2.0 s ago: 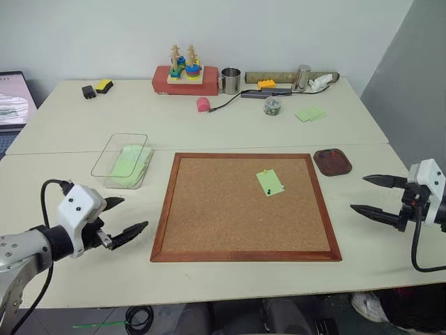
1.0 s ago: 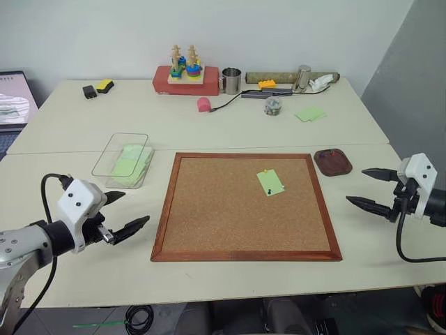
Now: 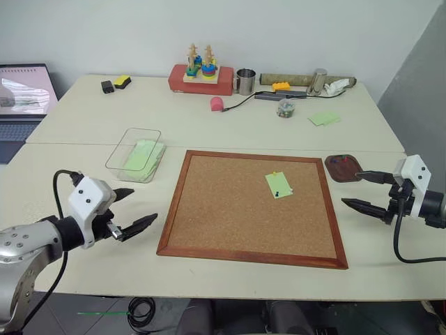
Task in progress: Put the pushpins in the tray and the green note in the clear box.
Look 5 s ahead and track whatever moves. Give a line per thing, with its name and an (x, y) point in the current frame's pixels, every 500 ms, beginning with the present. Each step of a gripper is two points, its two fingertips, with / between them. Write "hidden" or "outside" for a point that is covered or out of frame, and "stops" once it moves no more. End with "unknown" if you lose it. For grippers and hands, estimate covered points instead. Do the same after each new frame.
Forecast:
yellow pushpin: (275, 173) (275, 173) (275, 173) (275, 173) (275, 173) (275, 173) hidden hidden hidden (342, 162) (343, 161)
left gripper: (135, 191)/(157, 214) (197, 194)/(206, 210) (215, 196)/(220, 205) (233, 198)/(234, 201) (236, 198)/(237, 199) stops
right gripper: (355, 174)/(341, 200) (350, 176)/(335, 203) (319, 170)/(304, 192) (288, 163)/(274, 181) (278, 165)/(268, 177) (272, 171)/(270, 174) (272, 166)/(270, 169) (272, 161)/(270, 164) (320, 154)/(318, 157) (341, 157)/(338, 163) (333, 163)/(328, 172)

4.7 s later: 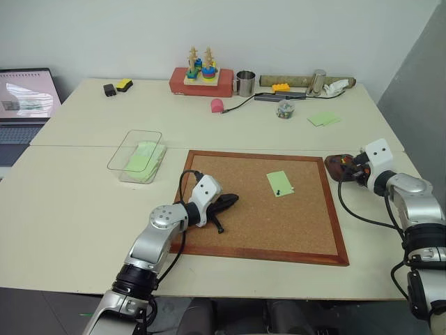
white pushpin: (292, 188) (292, 188) (292, 188) (292, 188) hidden hidden hidden hidden (350, 170) stops
right gripper: (345, 156)/(340, 166) (325, 168)/(320, 176) (304, 179)/(299, 185) (292, 184)/(290, 188) (299, 174)/(297, 177) (321, 161)/(319, 163) (318, 164)/(311, 172) (316, 168)/(302, 181) (286, 184)/(277, 196) (277, 189)/(274, 194) (277, 185)/(275, 188)

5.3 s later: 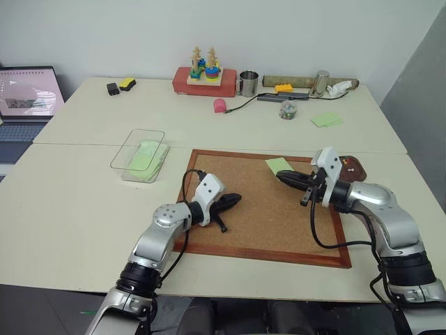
black pushpin: hidden (278, 161) (263, 170) (260, 172) (256, 171) (323, 147) hidden hidden hidden hidden hidden
green note: (281, 169) (281, 150) (262, 149) (257, 152) (250, 158) (251, 156) (255, 164) (242, 157) (130, 134) (118, 137) (132, 148)
left gripper: (241, 196)/(242, 198) (233, 168)/(242, 170) (261, 150)/(263, 152) (261, 152)/(263, 154) (256, 155)/(259, 156) (258, 154)/(259, 156) (261, 162)/(263, 164) (249, 156)/(250, 158) (137, 133)/(138, 135) (131, 138)/(133, 141) (134, 140)/(149, 155)
right gripper: (277, 172)/(276, 175) (275, 159)/(274, 163) (260, 168)/(259, 172) (257, 169)/(256, 173) (254, 169)/(252, 172) (323, 144)/(321, 147) (339, 162)/(337, 165) (347, 146)/(334, 164) (277, 136)/(270, 163) (263, 150)/(258, 177) (281, 156)/(276, 182)

